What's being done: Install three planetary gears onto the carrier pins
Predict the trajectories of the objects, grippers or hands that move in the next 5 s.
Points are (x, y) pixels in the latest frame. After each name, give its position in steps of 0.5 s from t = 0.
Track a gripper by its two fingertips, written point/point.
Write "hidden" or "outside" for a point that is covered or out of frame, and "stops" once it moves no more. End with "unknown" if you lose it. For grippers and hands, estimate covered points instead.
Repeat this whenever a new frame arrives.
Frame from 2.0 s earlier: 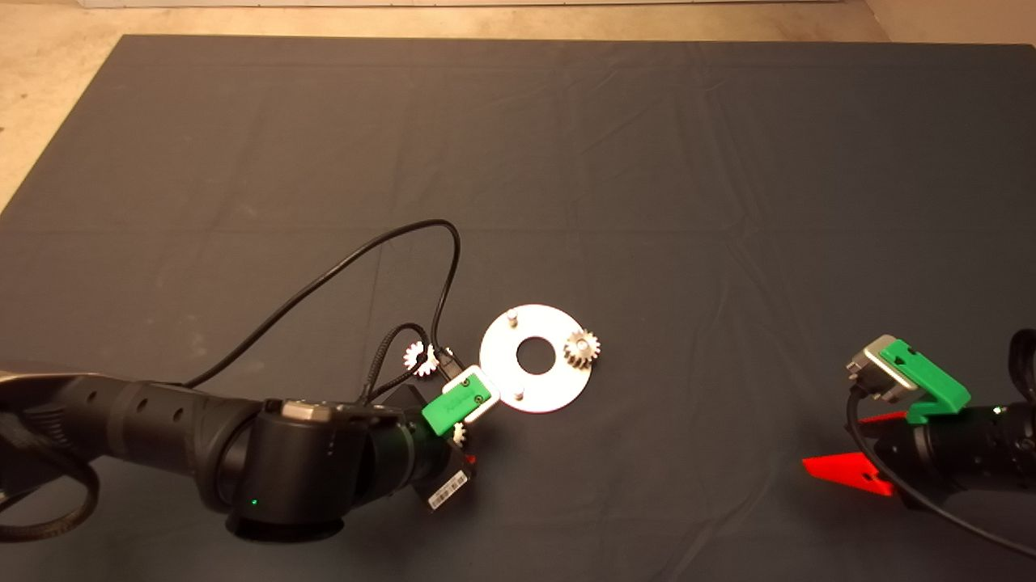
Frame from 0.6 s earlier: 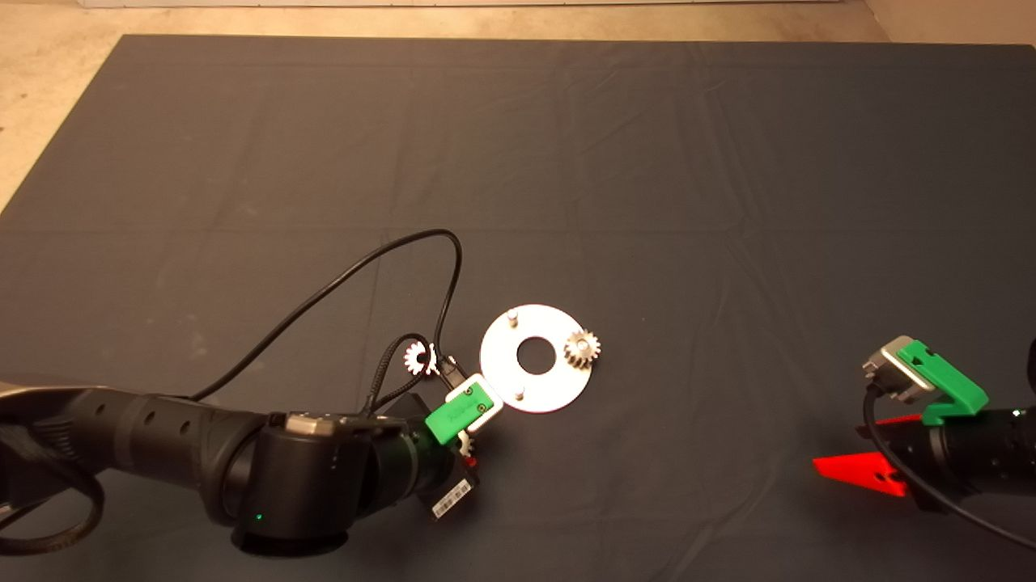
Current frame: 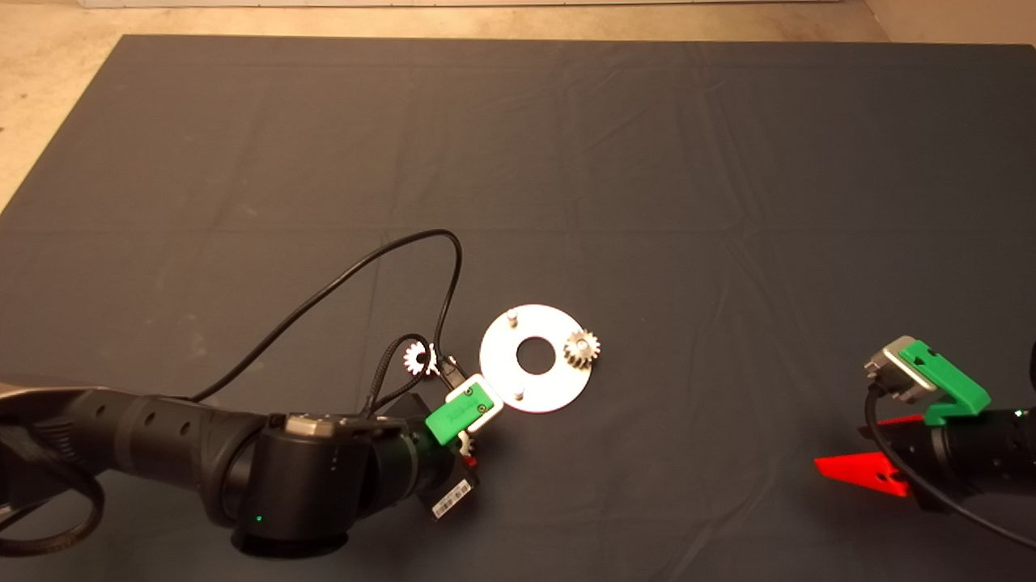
small silver gear: (455, 440) (473, 443) (497, 422) (505, 399) (510, 388) (516, 383) (520, 382) stops
robot's left gripper: (451, 435)/(467, 456) (467, 433)/(481, 455) (493, 410)/(505, 433) (500, 391)/(512, 412) (503, 383)/(514, 404) (510, 378)/(522, 399) (515, 374)/(527, 395) (515, 375)/(527, 395) (514, 372)/(526, 393) (516, 373)/(528, 393) (520, 383)/(533, 402)

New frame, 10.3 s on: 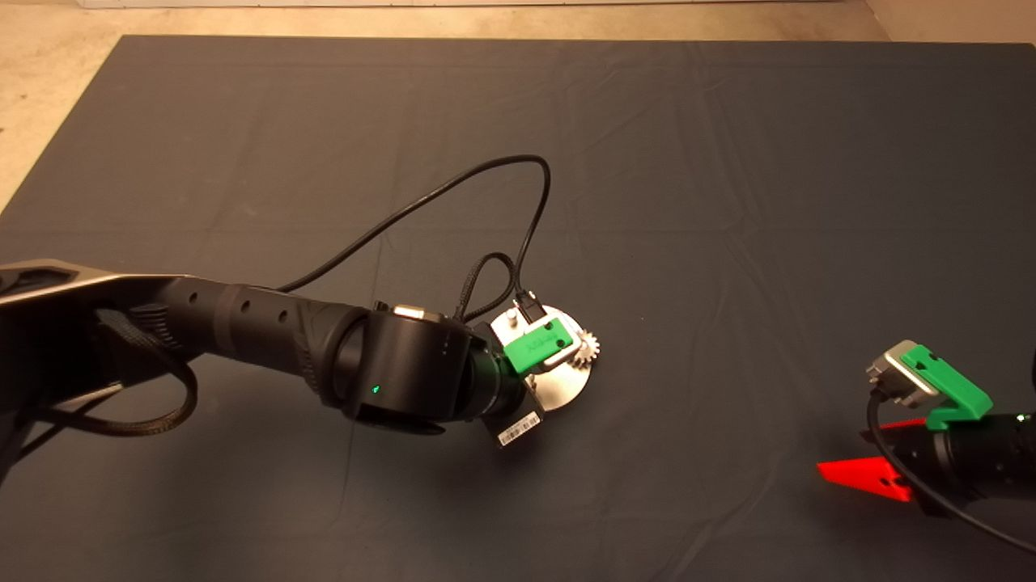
robot's left gripper: (515, 378)/(527, 395) (515, 375)/(531, 399) (513, 374)/(532, 404) (441, 364)/(463, 397) (392, 343)/(416, 377) (406, 328)/(429, 360) (408, 341)/(430, 372) (411, 350)/(434, 381) (409, 348)/(432, 378) (412, 344)/(435, 373) (414, 355)/(435, 382)

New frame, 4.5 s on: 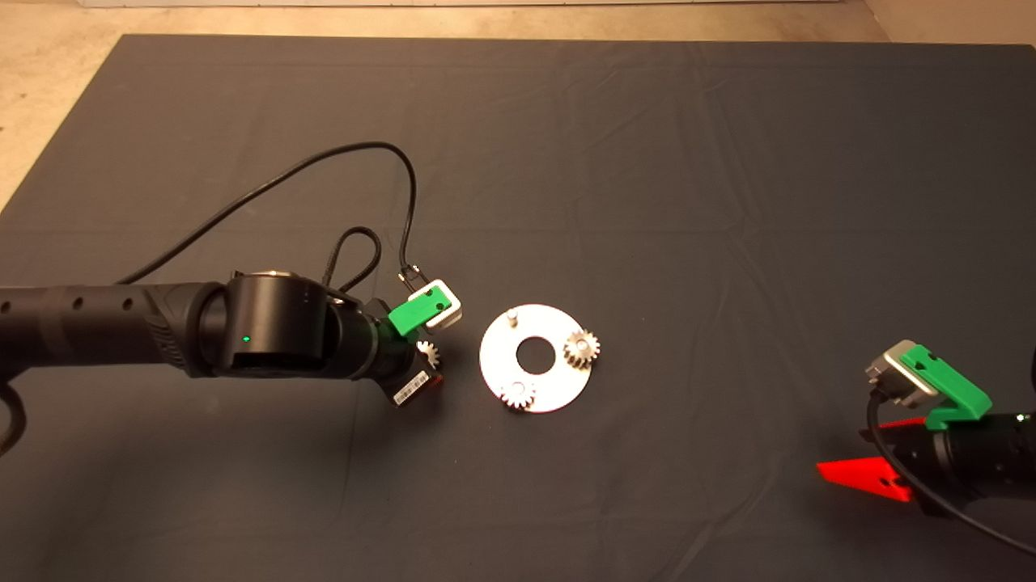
small silver gear: (421, 357) (422, 358) (424, 359) (426, 360) (433, 353) (441, 347) (451, 339) (484, 327) (501, 319) (508, 311) (512, 306)
robot's left gripper: (412, 344)/(434, 373) (414, 355)/(434, 382) (415, 356)/(434, 381) (418, 358)/(434, 378) (419, 359)/(432, 377) (421, 364)/(432, 379) (449, 342)/(458, 357) (471, 329)/(481, 344) (492, 319)/(501, 334) (502, 313)/(510, 327) (507, 310)/(516, 324)

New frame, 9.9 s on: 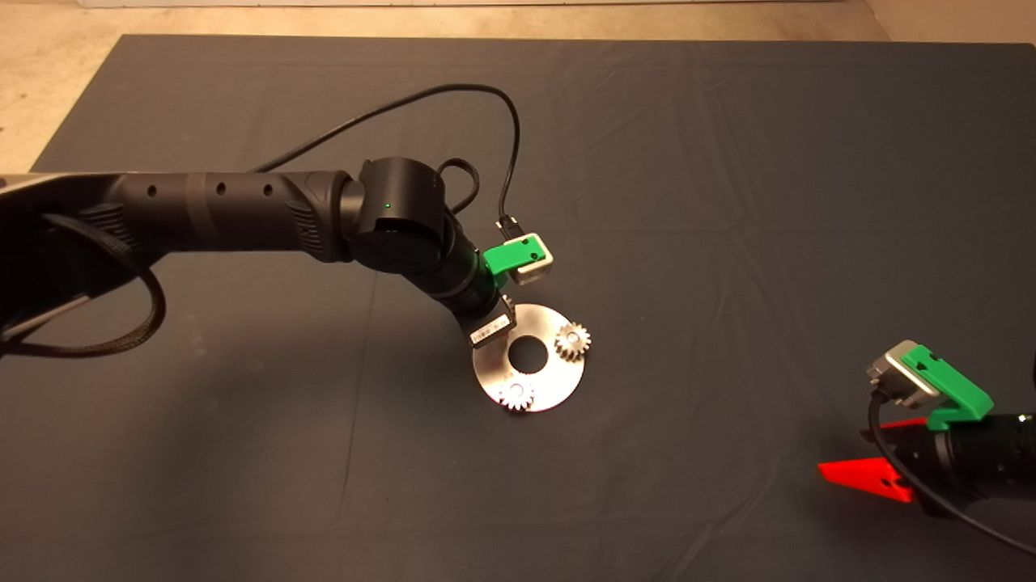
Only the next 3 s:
robot's left gripper: (490, 307)/(500, 324) (488, 301)/(502, 325) (464, 298)/(484, 332) (347, 376)/(376, 418) (326, 438)/(368, 473) (356, 462)/(395, 502) (379, 489)/(418, 533)
robot's right gripper: (826, 461)/(864, 433) (826, 461)/(864, 433) (831, 454)/(869, 426) (721, 463)/(748, 421) (669, 521)/(699, 474) (701, 504)/(736, 466) (736, 498)/(774, 467)

